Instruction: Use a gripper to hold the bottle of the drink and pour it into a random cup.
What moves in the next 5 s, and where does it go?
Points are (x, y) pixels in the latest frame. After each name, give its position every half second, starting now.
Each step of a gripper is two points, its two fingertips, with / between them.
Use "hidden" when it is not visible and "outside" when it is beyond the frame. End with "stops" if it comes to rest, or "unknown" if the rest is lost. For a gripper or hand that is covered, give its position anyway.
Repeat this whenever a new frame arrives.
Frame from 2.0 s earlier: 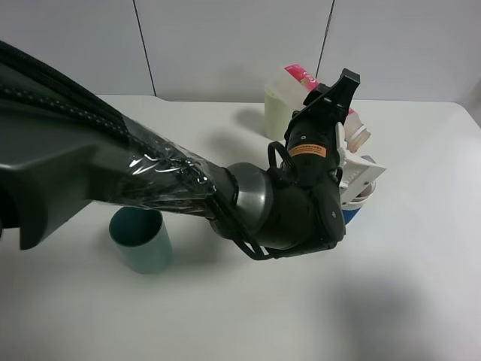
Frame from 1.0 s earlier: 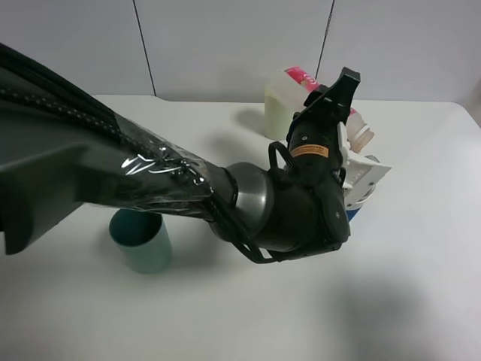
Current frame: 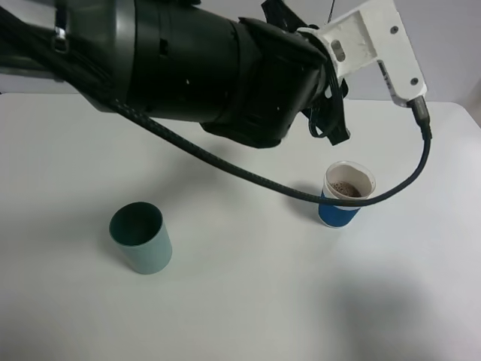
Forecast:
clear plastic drink bottle with pink label: (305, 86) (307, 83) (255, 87) (202, 92) (159, 92) (140, 102) (133, 114) (127, 121) (142, 135) (157, 149) (159, 154)
black robot gripper: (319, 105)/(293, 69) (322, 100)/(292, 71) (271, 99)/(244, 75) (219, 99)/(196, 80) (178, 96)/(156, 80) (162, 106)/(141, 91) (152, 123)/(135, 104) (143, 131)/(127, 112) (157, 145)/(140, 127) (174, 158)/(154, 140) (178, 165)/(157, 146)

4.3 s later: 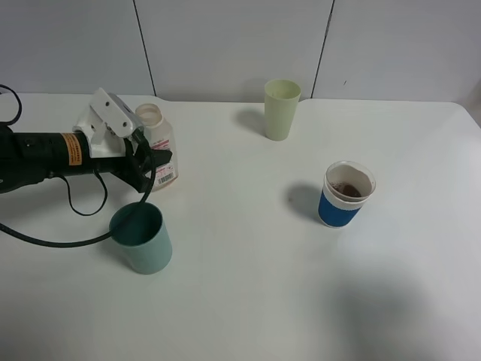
clear plastic drink bottle with pink label: (156, 147) (158, 152) (160, 157) stops
teal cup: (141, 238) (138, 241) (135, 244) stops
black robot gripper: (172, 155)/(153, 138) (176, 163)/(156, 144) (181, 170)/(158, 150) (182, 163)/(158, 137) (166, 122)/(135, 89) (105, 63)/(65, 40) outside outside outside outside outside

